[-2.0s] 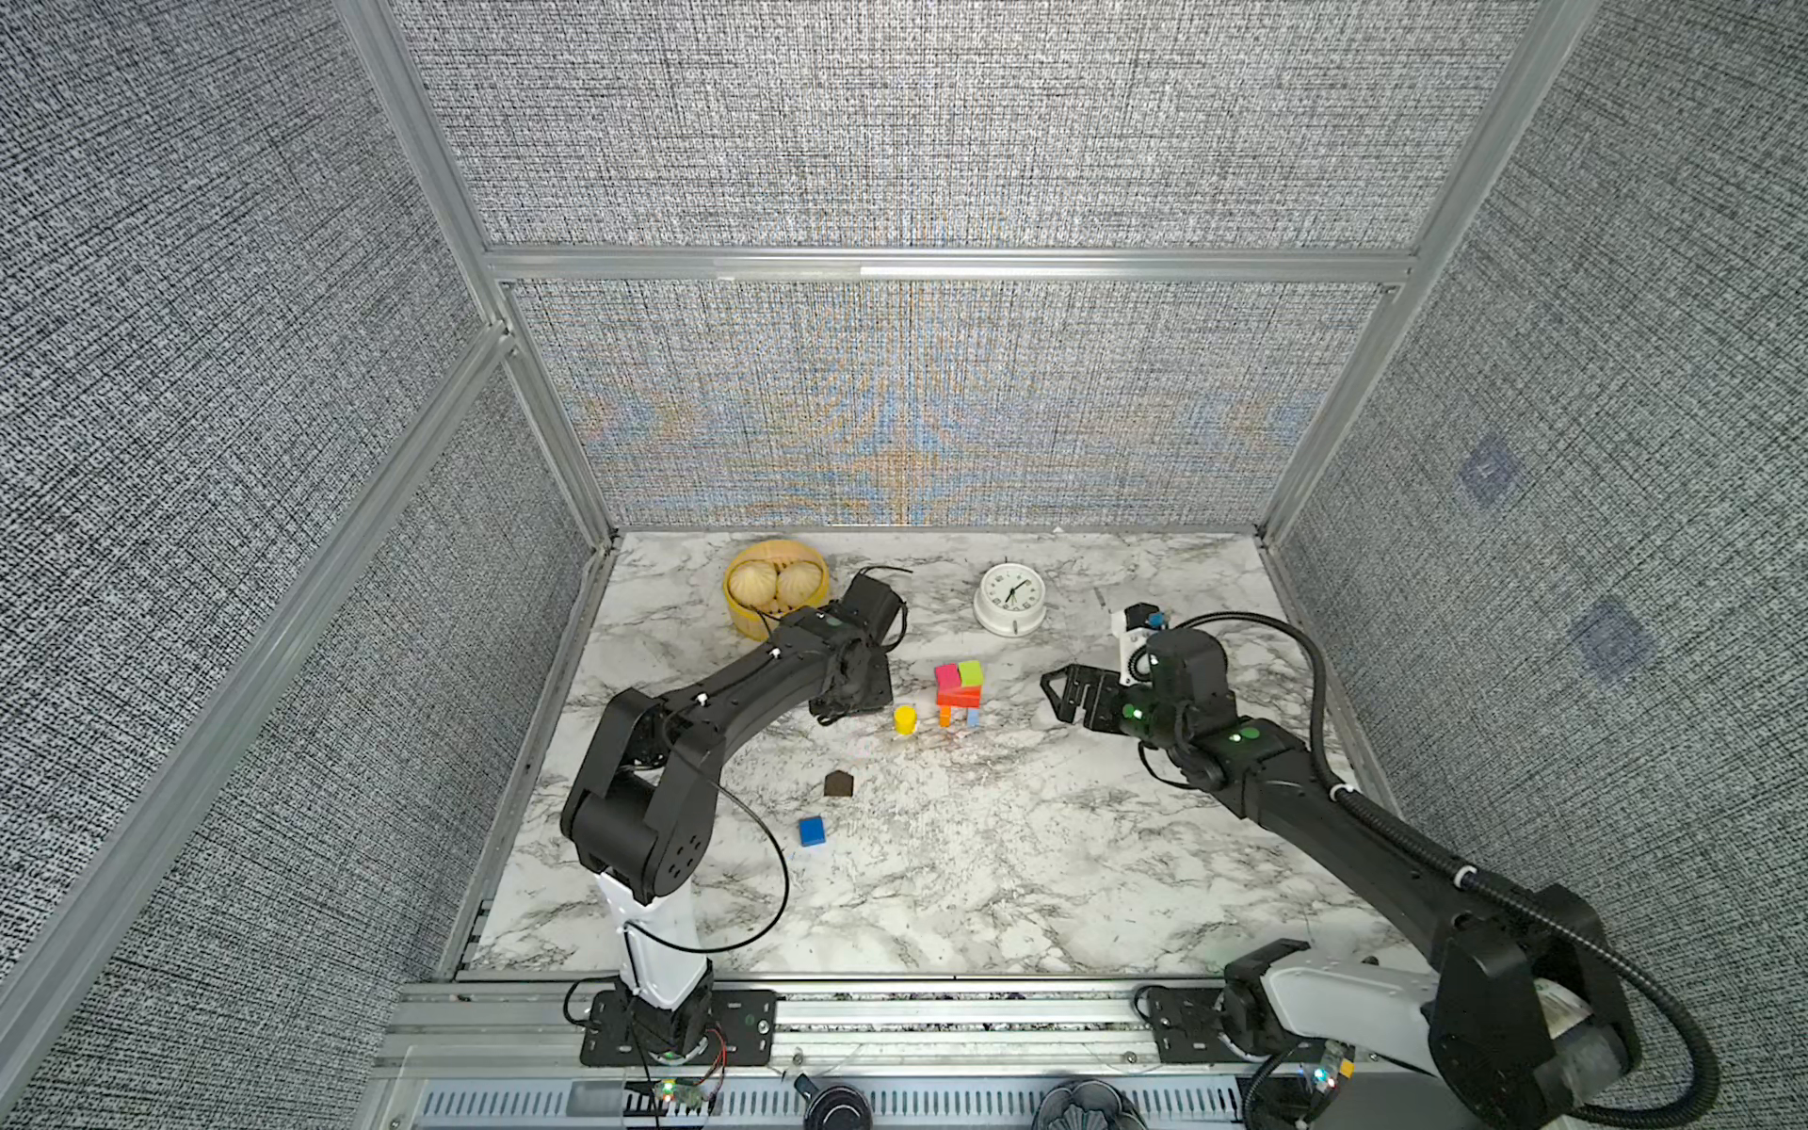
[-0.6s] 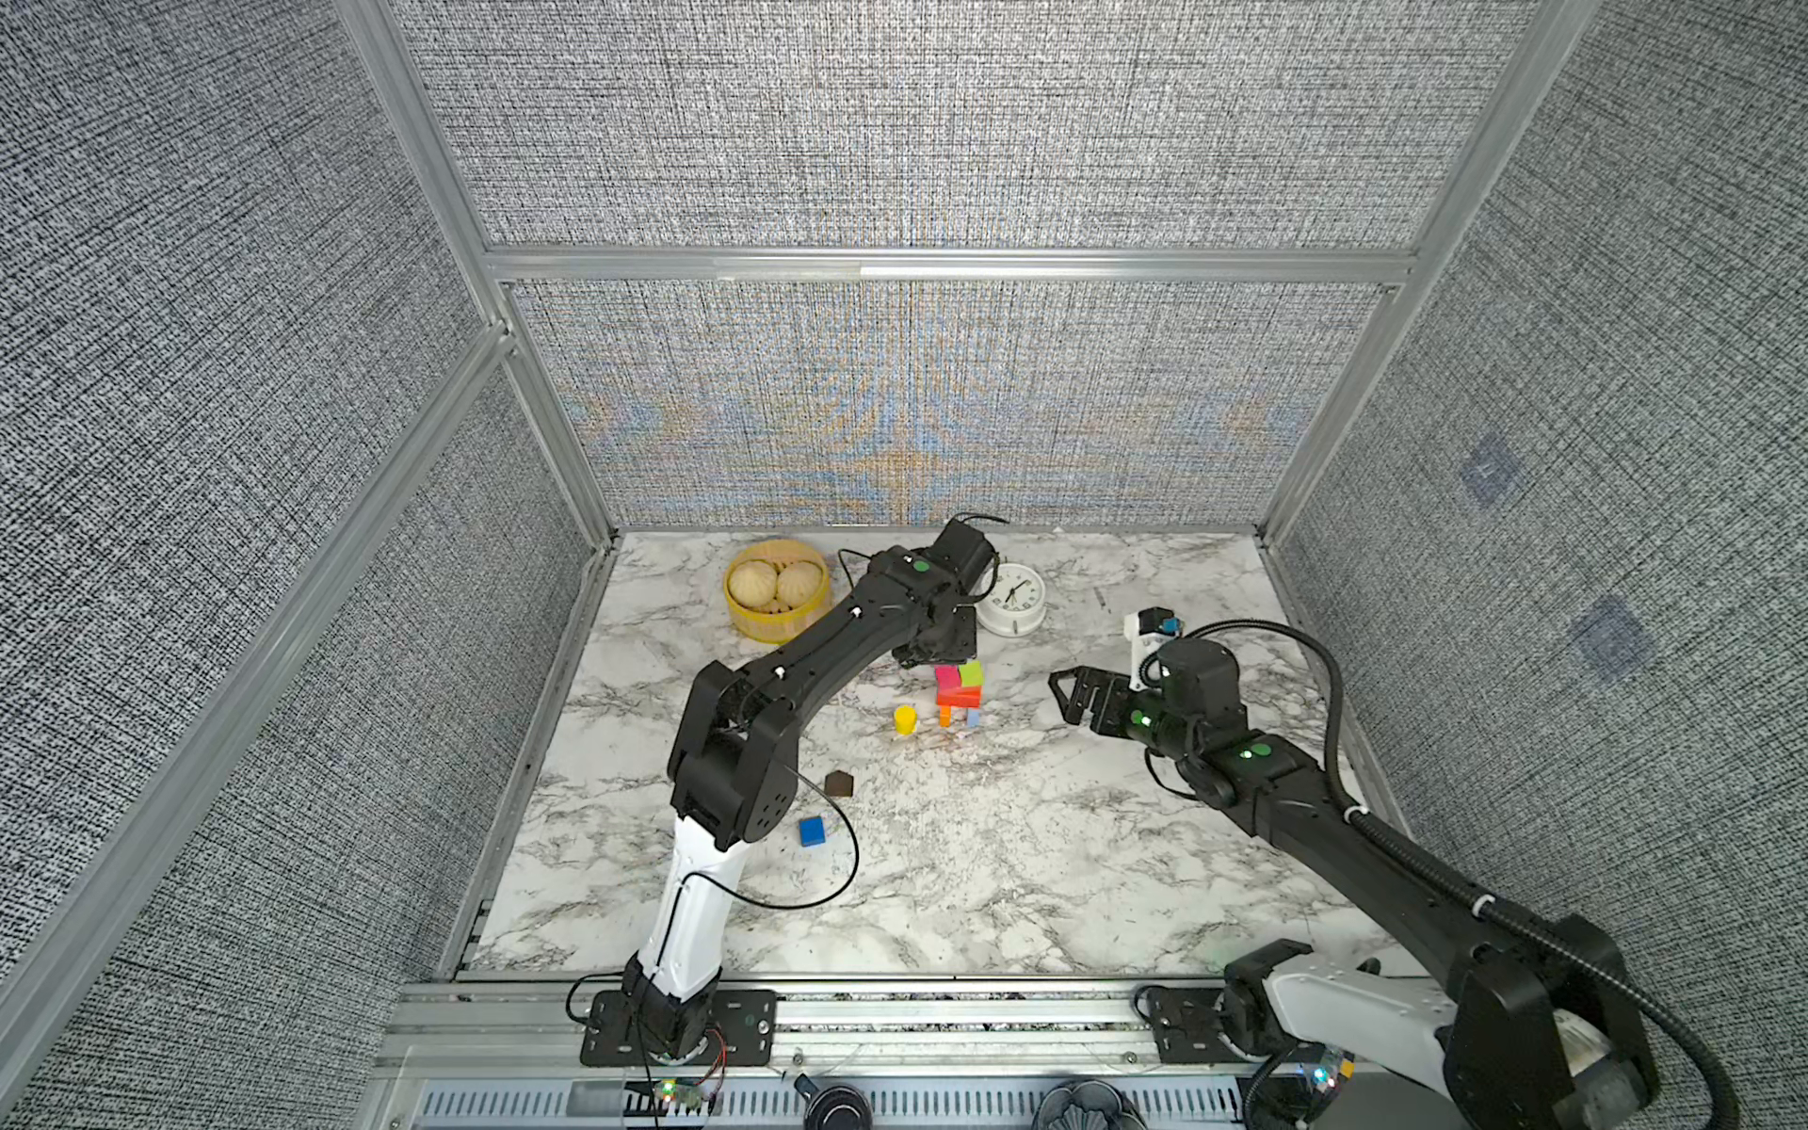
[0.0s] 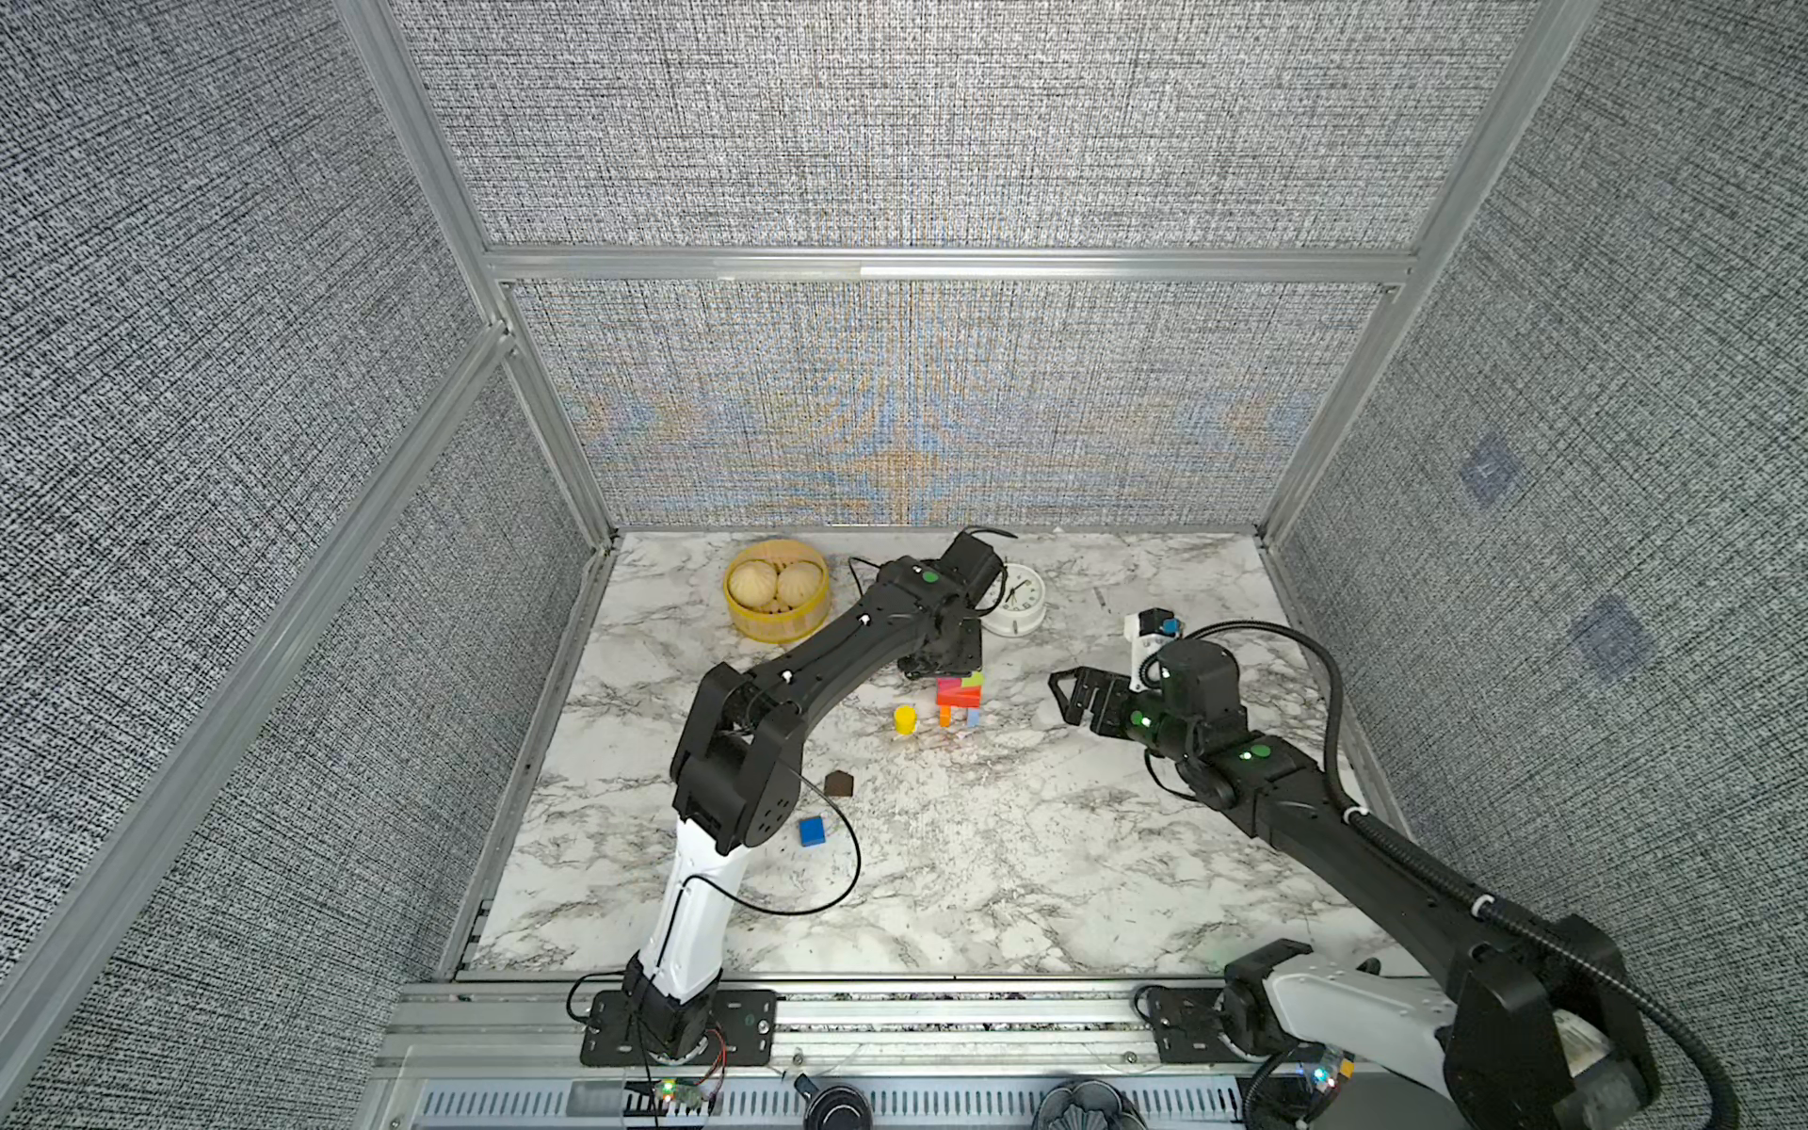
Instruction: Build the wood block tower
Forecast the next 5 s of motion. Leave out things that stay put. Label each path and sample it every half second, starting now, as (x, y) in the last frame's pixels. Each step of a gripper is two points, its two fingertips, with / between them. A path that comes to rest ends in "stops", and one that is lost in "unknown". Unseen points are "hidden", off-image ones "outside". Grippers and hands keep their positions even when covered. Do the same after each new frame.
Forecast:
robot's left gripper: (936, 666)/(958, 666) (937, 665)/(959, 664) (937, 665)/(960, 664) (929, 666)/(968, 665) (897, 647)/(958, 647) (839, 703)/(898, 701) (802, 784)/(848, 778) (799, 822)/(838, 814) (798, 831)/(833, 824) (797, 835)/(827, 829) (806, 819)/(828, 814)

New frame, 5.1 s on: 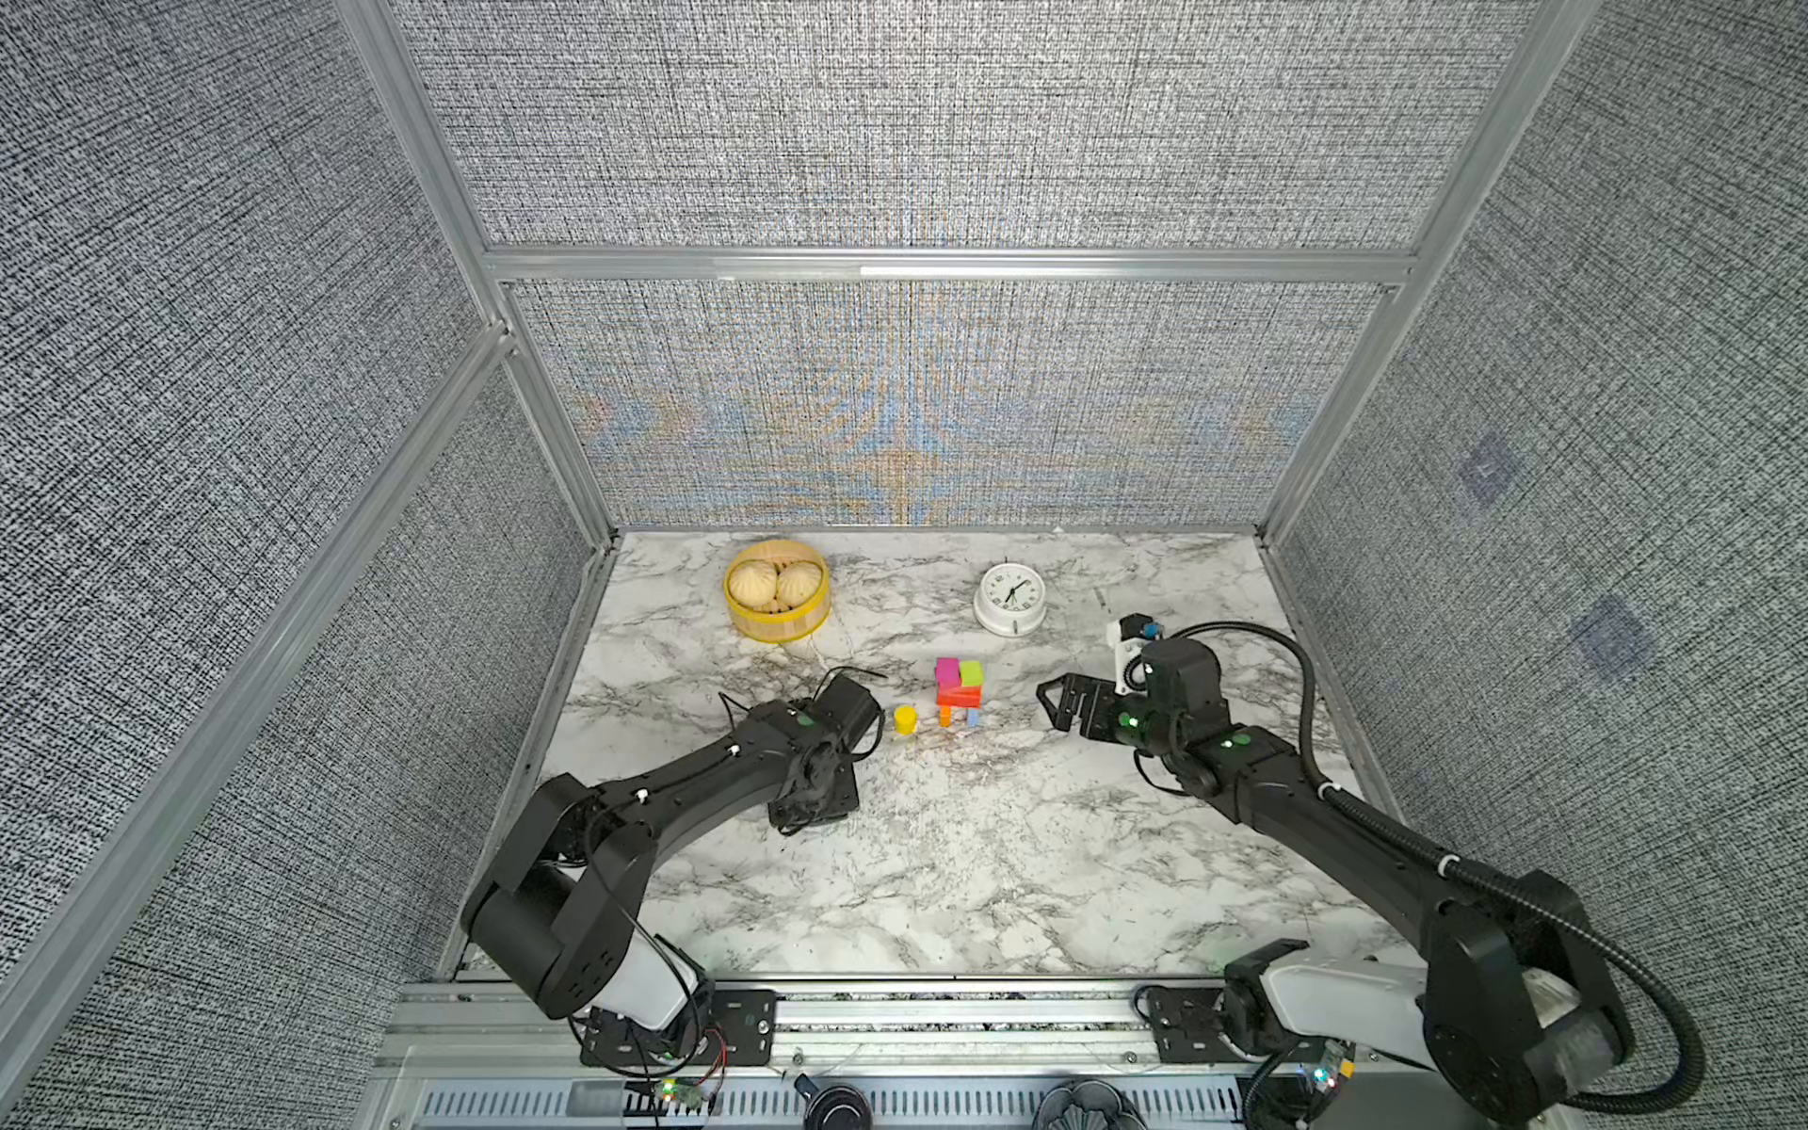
robot's left gripper: (808, 813)/(829, 809) (829, 760)/(851, 757) (869, 694)/(891, 694) (917, 644)/(938, 646) (947, 643)/(968, 645) (960, 649)/(981, 652) stops

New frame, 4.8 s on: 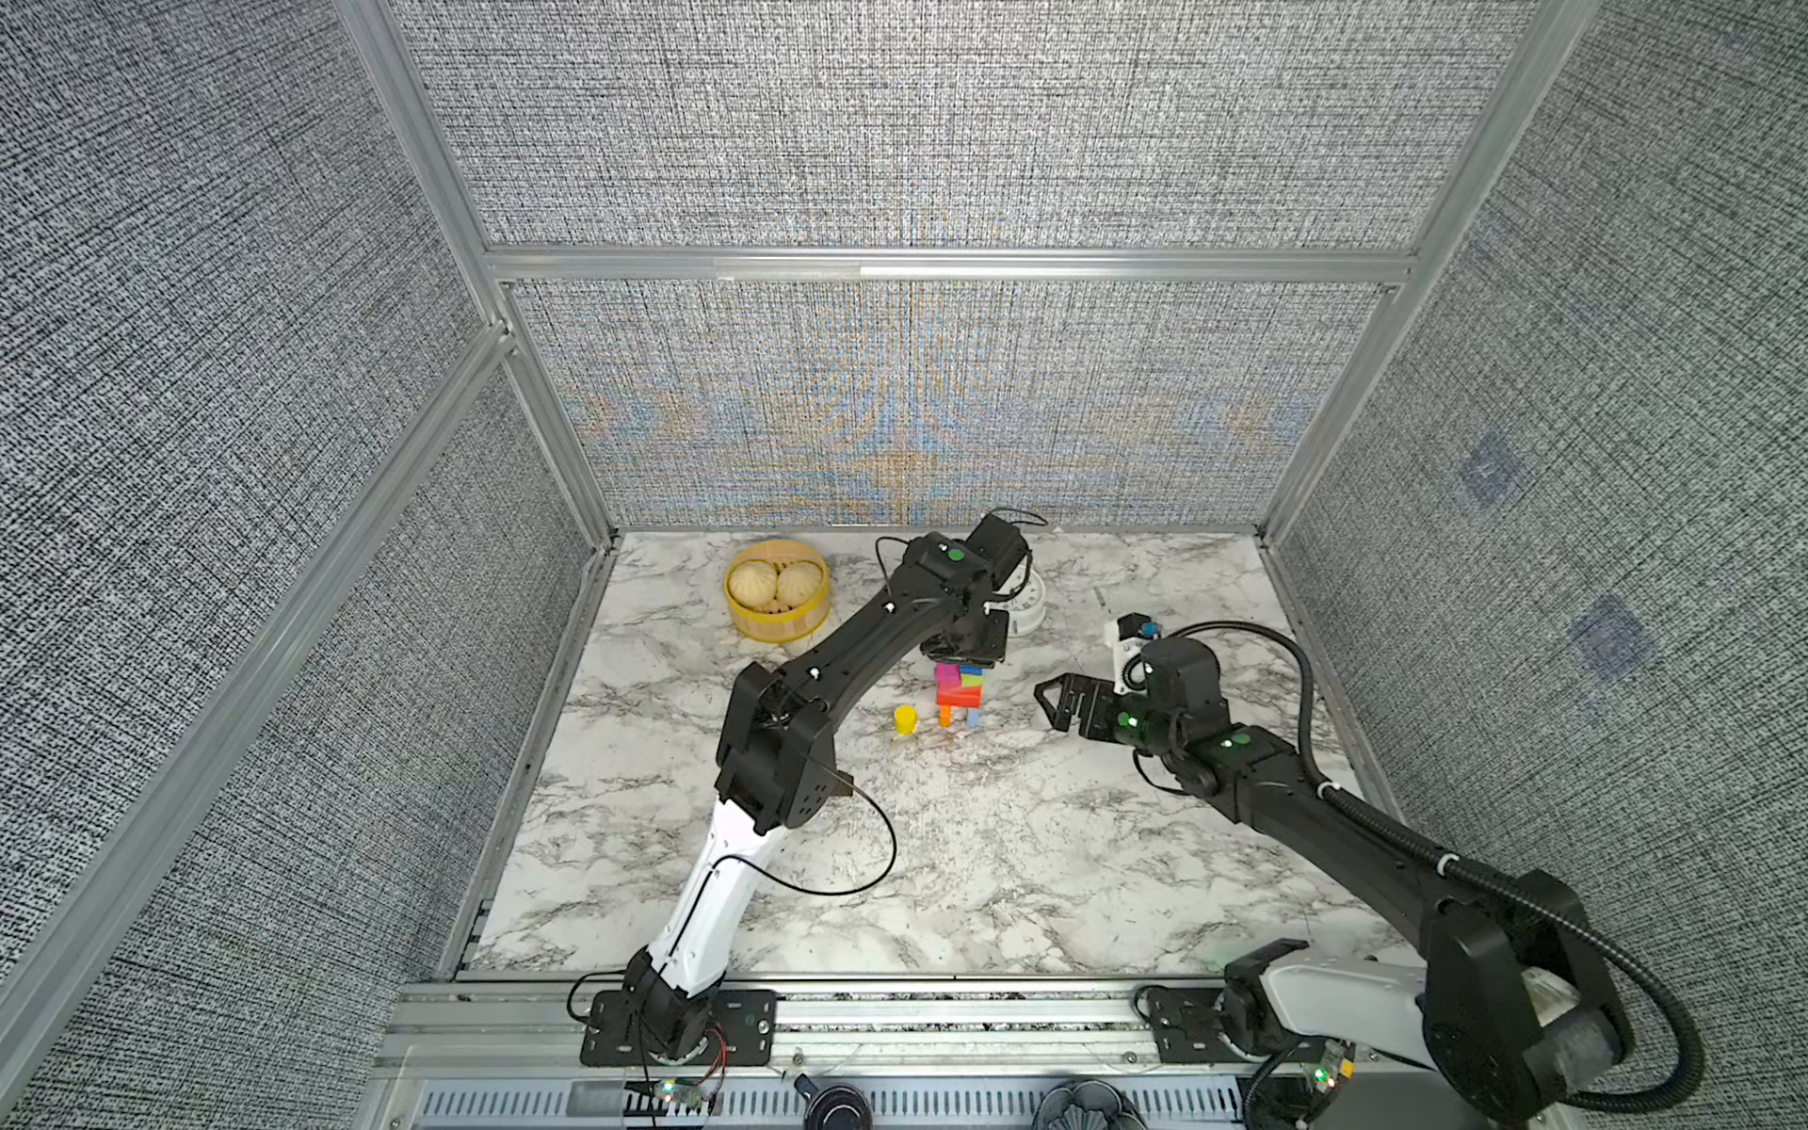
robot's left gripper: (962, 658)/(985, 661) (958, 652)/(992, 656) (923, 625)/(989, 632) (835, 654)/(907, 652) (760, 724)/(830, 708) (748, 763)/(815, 740) stops
robot's right gripper: (1036, 691)/(1091, 701) (1036, 691)/(1091, 701) (1036, 677)/(1092, 686) (987, 664)/(1042, 653) (916, 694)/(953, 674) (877, 708)/(915, 688) (874, 718)/(914, 698) (873, 726)/(915, 704) (877, 728)/(914, 711) (883, 728)/(906, 717) (881, 721)/(898, 713)

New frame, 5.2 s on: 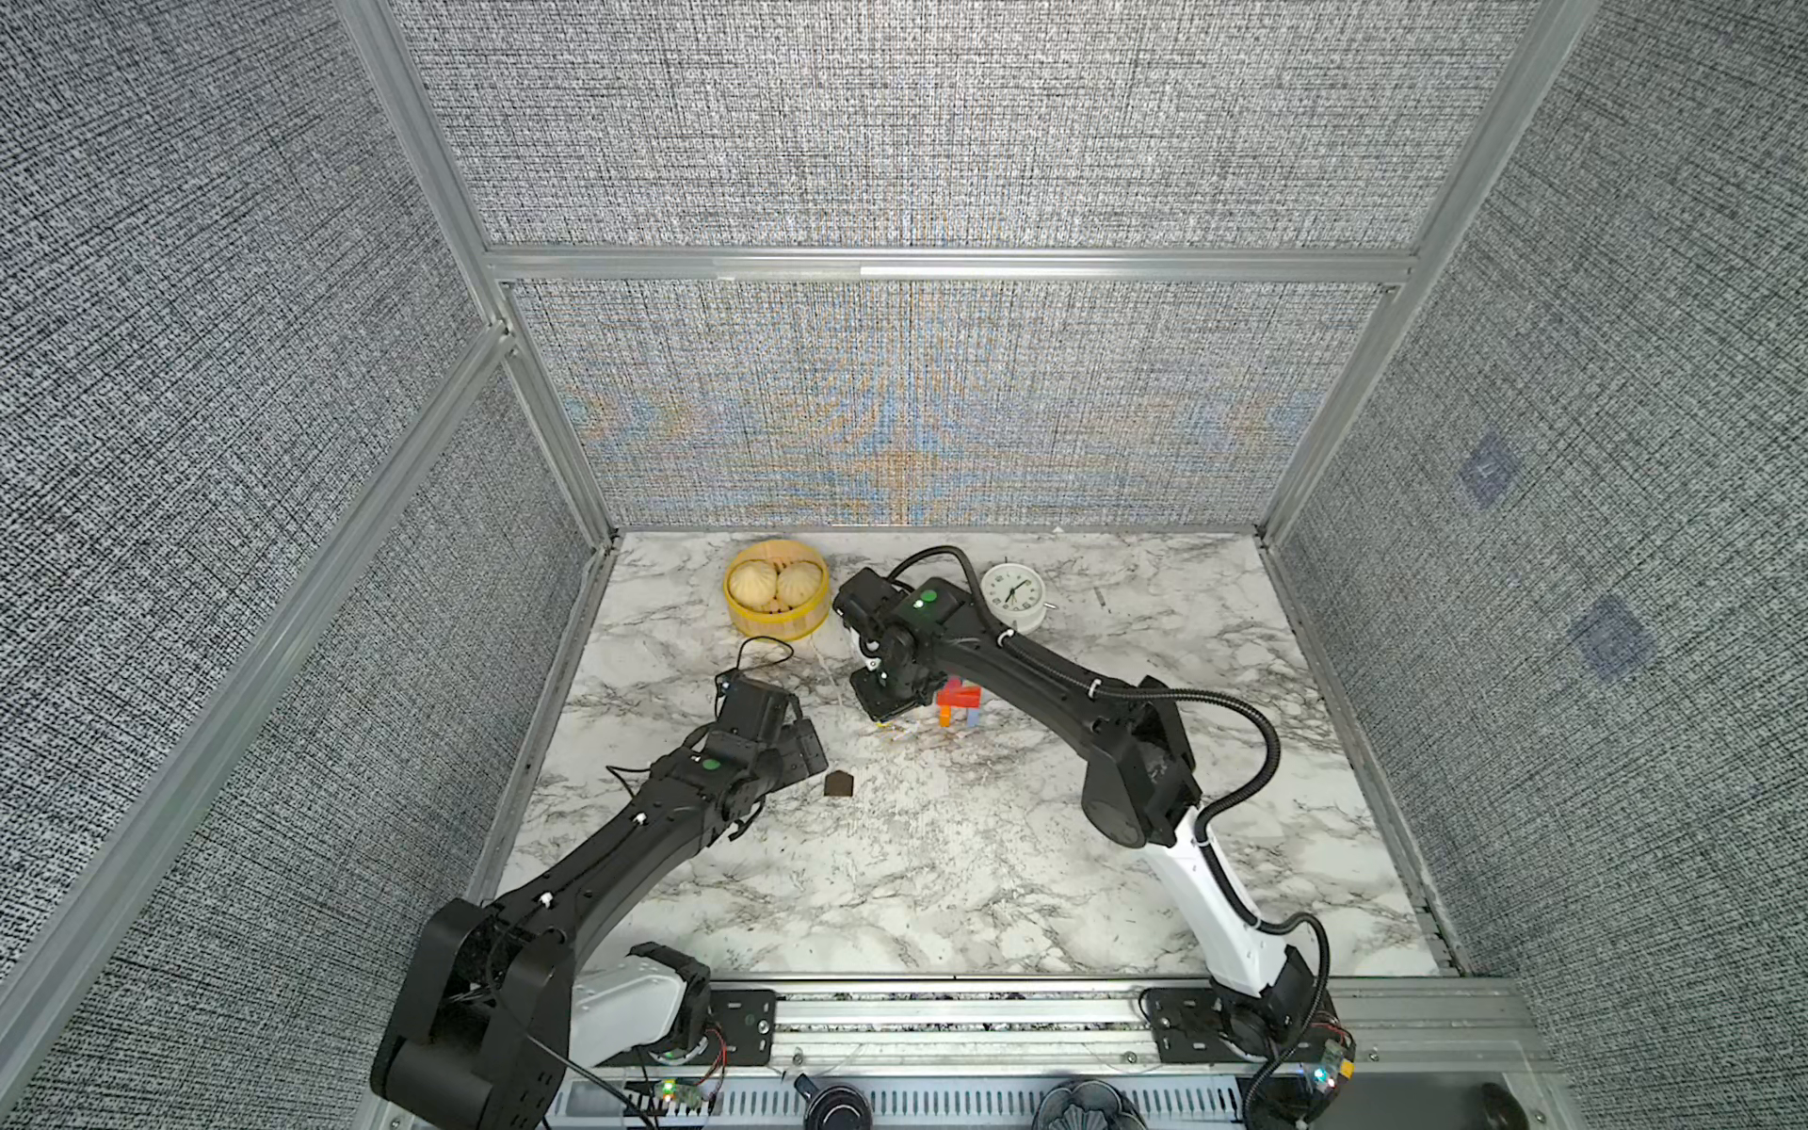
yellow cylinder block: (887, 718) hidden (947, 658) (955, 654) (960, 656) (960, 658) (960, 658) (960, 658) (960, 658) (960, 658) hidden
robot's left gripper: (749, 769)/(813, 743) (763, 744)/(826, 719) (780, 730)/(841, 706) (788, 721)/(848, 698) (791, 718)/(850, 695) (791, 717)/(851, 695) (791, 717)/(851, 695) (791, 717)/(851, 695) (785, 718)/(844, 696) (769, 745)/(819, 726) (718, 745)/(781, 719)
robot's right gripper: (877, 712)/(894, 703) (901, 686)/(919, 676) (942, 657)/(960, 648) (952, 650)/(969, 642) (956, 656)/(974, 648) (957, 658)/(974, 649) (957, 658)/(974, 650) (949, 661)/(981, 646) (949, 653)/(986, 636) (968, 657)/(1004, 641) (908, 702)/(937, 677)

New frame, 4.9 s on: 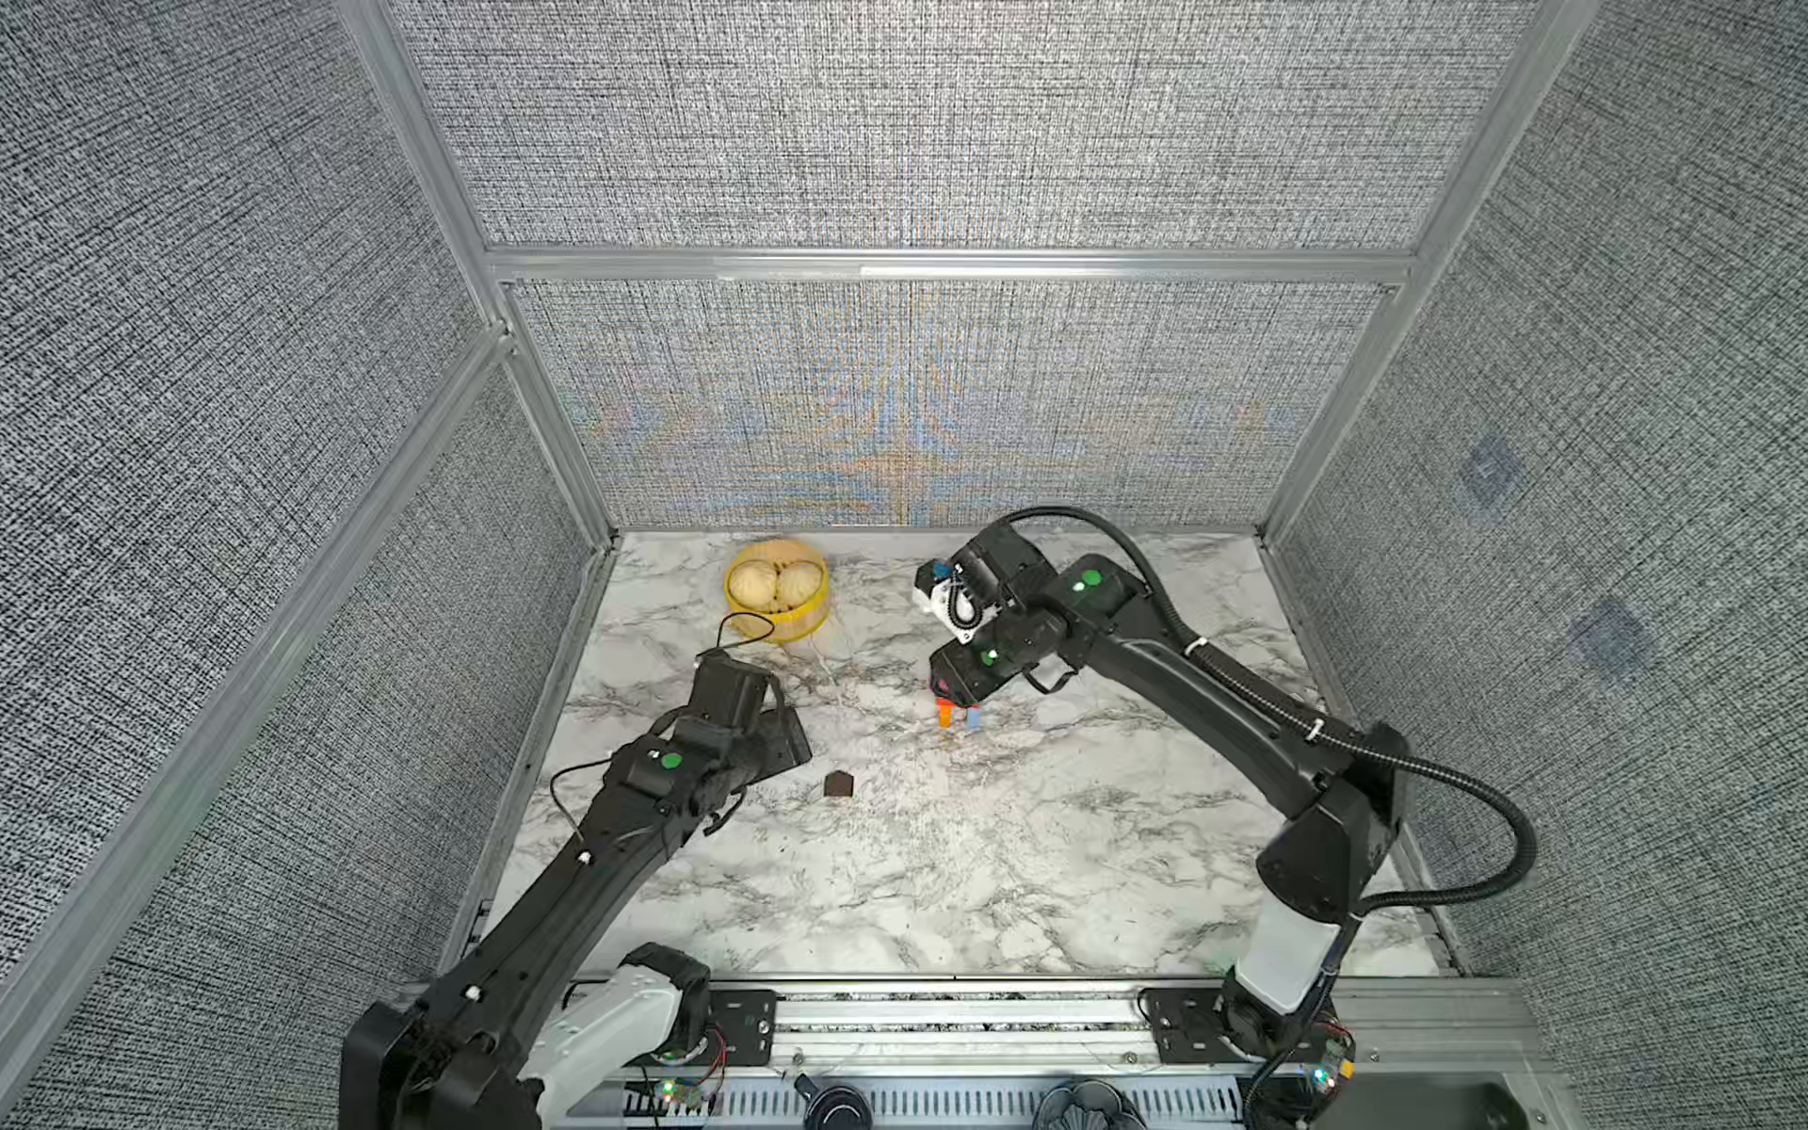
dark brown roof block: (839, 783) (839, 783) (839, 783) (839, 783) hidden hidden hidden hidden (954, 638) stops
robot's left gripper: (742, 753)/(800, 730) (669, 740)/(740, 712) (652, 743)/(728, 716) (654, 740)/(731, 715) (654, 740)/(731, 716) (651, 740)/(729, 715) (660, 728)/(737, 704) (704, 704)/(776, 684) (744, 689)/(811, 672) (765, 692)/(829, 674) (767, 691)/(831, 673)
robot's right gripper: (935, 688)/(967, 666) (848, 745)/(868, 715) (824, 776)/(836, 751) (826, 795)/(836, 771) (832, 797)/(840, 775) (834, 783)/(841, 764) (861, 716)/(872, 700) (909, 654)/(925, 642) (942, 631)/(959, 620) (955, 635)/(972, 625) (954, 641)/(970, 631)

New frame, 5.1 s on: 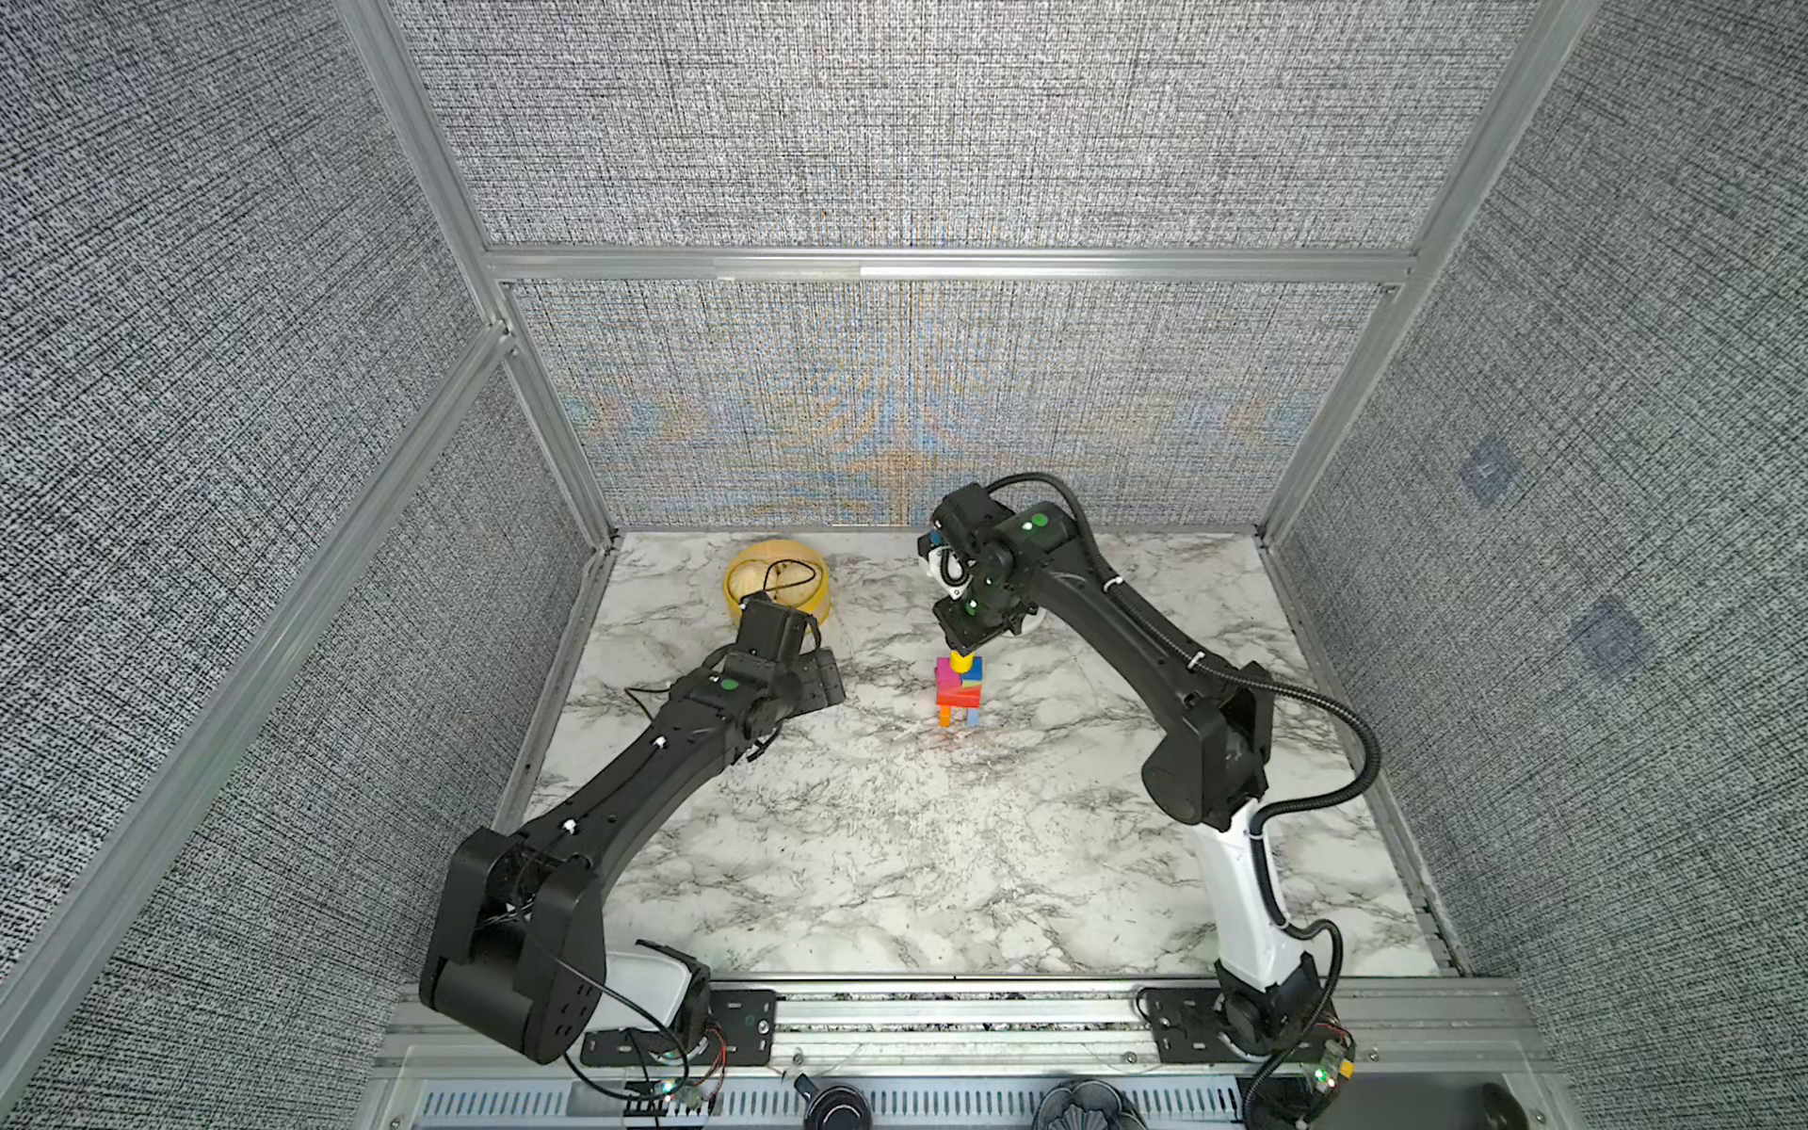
robot's left gripper: (767, 692)/(831, 674) (766, 693)/(830, 675) (765, 698)/(829, 681) (765, 699)/(829, 681) (765, 699)/(829, 681) (765, 699)/(829, 681) (763, 682)/(830, 663) (728, 652)/(802, 628) (671, 664)/(753, 636) (652, 709)/(729, 675) (654, 695)/(730, 675)
robot's right gripper: (954, 642)/(970, 632) (956, 642)/(973, 633) (955, 646)/(971, 636) (955, 647)/(971, 637) (953, 648)/(974, 636) (951, 649)/(975, 636) (955, 625)/(982, 609) (981, 610)/(1016, 592) (1055, 656)/(1129, 633) (1116, 718)/(1195, 707) (1137, 712)/(1215, 707)

